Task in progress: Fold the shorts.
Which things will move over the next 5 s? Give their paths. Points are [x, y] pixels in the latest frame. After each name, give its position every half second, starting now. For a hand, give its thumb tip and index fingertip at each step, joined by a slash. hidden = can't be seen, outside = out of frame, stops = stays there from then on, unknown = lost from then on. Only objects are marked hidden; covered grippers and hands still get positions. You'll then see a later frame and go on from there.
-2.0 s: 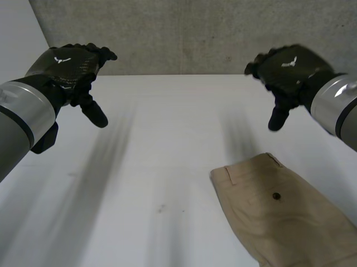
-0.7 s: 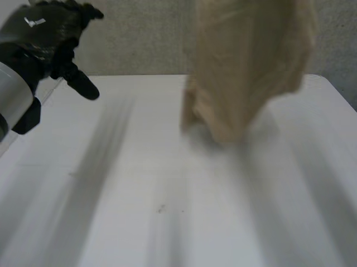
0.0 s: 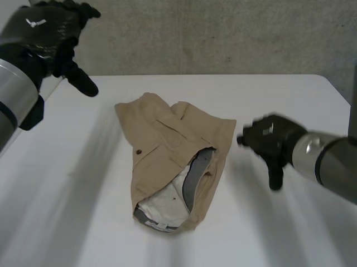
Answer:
khaki shorts: [173, 159] [173, 159] [173, 159] [173, 157] [167, 128] [162, 101] [168, 131] [173, 154] [176, 147] [178, 140] [183, 141]
left robot hand: [94, 92]/[99, 14] [162, 174]/[172, 124] [151, 194]/[158, 148] [147, 189]/[154, 148] [159, 112]/[160, 93] [170, 40]/[168, 27] [133, 124]/[136, 95] [108, 192]/[113, 150] [129, 187]/[129, 157] [149, 182]/[145, 163] [144, 151]/[150, 129]
right robot hand: [276, 187]/[239, 141] [242, 177]/[218, 129] [245, 187]/[222, 139] [246, 190]/[222, 142] [257, 179]/[234, 131] [260, 172]/[240, 123] [231, 197]/[210, 149] [210, 210]/[191, 165] [224, 173]/[209, 140] [237, 136]/[228, 115] [254, 132]/[241, 111]

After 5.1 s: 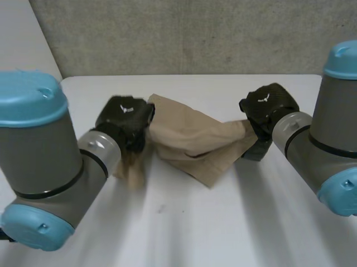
khaki shorts: [184, 142] [184, 155] [184, 155] [169, 103] [159, 84] [159, 108] [159, 132] [159, 137] [159, 137] [166, 132] [160, 162]
left robot hand: [142, 144]/[151, 120] [135, 154]/[141, 131] [132, 152]/[138, 131] [74, 65]/[80, 52] [53, 37]/[59, 20] [81, 85]/[88, 52] [109, 133]/[117, 85] [112, 168]/[118, 129] [110, 199]/[113, 175] [89, 142]/[94, 122] [102, 166]/[110, 150]
right robot hand: [258, 132]/[244, 111] [242, 189]/[228, 152] [223, 204]/[214, 175] [273, 83]/[260, 72] [297, 38]/[278, 26] [270, 94]/[249, 70] [244, 150]/[221, 114] [236, 156]/[215, 125] [231, 149]/[215, 129] [262, 159]/[243, 136] [277, 181]/[262, 160]

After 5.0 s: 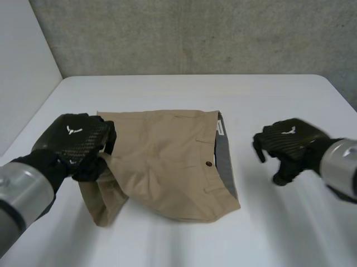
khaki shorts: [160, 162] [155, 159] [150, 154] [161, 160] [176, 170] [182, 170] [183, 159] [186, 147] [186, 148] [185, 148] [183, 148]
left robot hand: [102, 166]/[110, 150] [101, 141]/[105, 127] [91, 137]/[95, 123] [97, 143]/[102, 130] [108, 151]/[113, 138] [113, 151]/[119, 137] [116, 136]/[122, 122] [126, 112]/[133, 85] [125, 123]/[136, 85] [109, 154]/[119, 118] [101, 163]/[108, 142]
right robot hand: [277, 181]/[262, 160] [240, 207]/[225, 178] [236, 191]/[223, 170] [250, 187]/[235, 160] [266, 188]/[248, 152] [271, 175]/[255, 145] [262, 147]/[252, 130] [248, 120]/[240, 93] [250, 132]/[242, 95] [258, 177]/[246, 145] [262, 173]/[252, 155]

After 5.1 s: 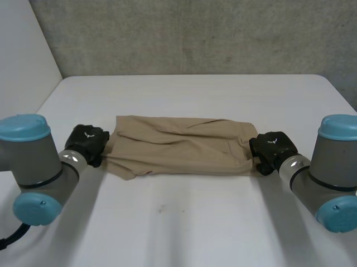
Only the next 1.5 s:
khaki shorts: [182, 147] [196, 153] [195, 162] [165, 168]
left robot hand: [99, 164]/[106, 146] [93, 171]/[108, 130] [99, 157]/[109, 110] [103, 154]/[112, 108]
right robot hand: [262, 170]/[254, 155] [281, 158]/[270, 142] [244, 159]/[220, 135] [152, 189]/[110, 153]

